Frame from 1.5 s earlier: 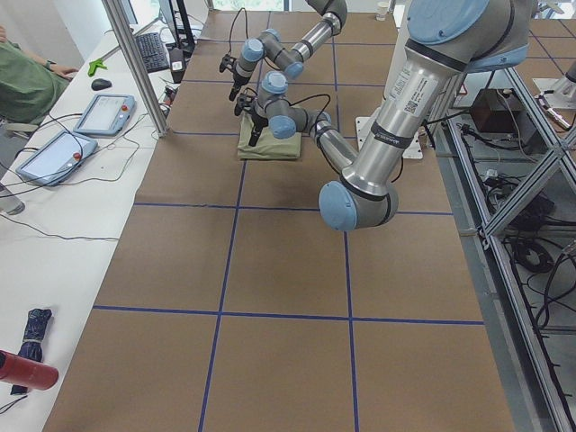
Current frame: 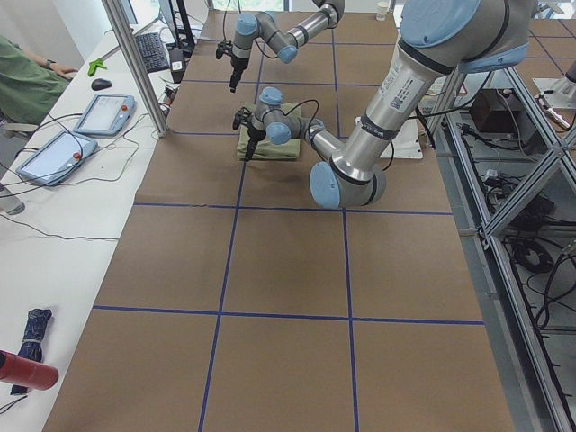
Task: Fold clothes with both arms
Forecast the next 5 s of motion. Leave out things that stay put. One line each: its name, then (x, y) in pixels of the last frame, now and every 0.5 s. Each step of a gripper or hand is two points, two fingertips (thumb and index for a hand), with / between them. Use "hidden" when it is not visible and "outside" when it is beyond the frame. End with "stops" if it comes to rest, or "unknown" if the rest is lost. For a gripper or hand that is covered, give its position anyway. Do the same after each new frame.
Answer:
green-handled reacher tool: (105, 58) (105, 58) (105, 58) (105, 58) (105, 58) (105, 58) (103, 57) (99, 55) (95, 52) (77, 48) (43, 43)
hand on the left: outside outside outside outside outside outside outside outside outside (75, 49)/(82, 55) (45, 44)/(55, 51)
robot's left gripper: (246, 161)/(251, 147) (229, 165)/(235, 152) (233, 146)/(241, 133) (236, 144)/(248, 131) (216, 185)/(235, 169) (240, 252)/(255, 228) (266, 298)/(278, 268) (279, 311)/(290, 280) (276, 308)/(288, 278) (274, 303)/(287, 273) (274, 301)/(287, 271)
robot's right gripper: (233, 93)/(239, 81) (235, 92)/(240, 80) (241, 63)/(241, 51) (251, 29)/(247, 19) (273, 11)/(270, 2) (291, 10)/(289, 2) stops

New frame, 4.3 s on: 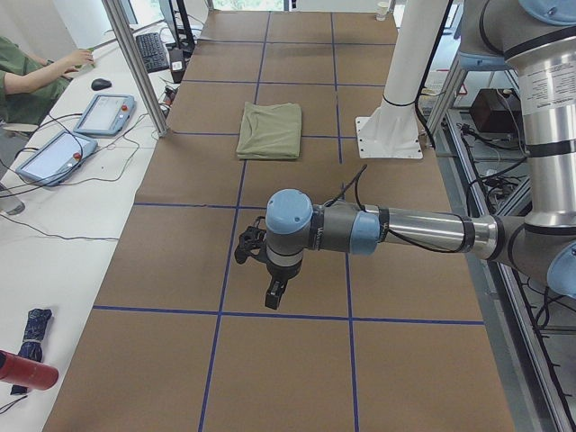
green-handled reacher tool: (93, 50) (58, 46) (32, 42) (24, 43) (16, 43) (15, 48) (15, 54) (17, 55) stops
hand on the left: (89, 51)/(94, 58) (58, 46)/(67, 53) (34, 43)/(45, 47) (22, 41)/(31, 41) (10, 39)/(16, 35) (8, 45)/(15, 40) (7, 52)/(15, 46) (10, 53)/(20, 48) (13, 54)/(24, 50) (16, 55)/(28, 52) (17, 56)/(29, 53)

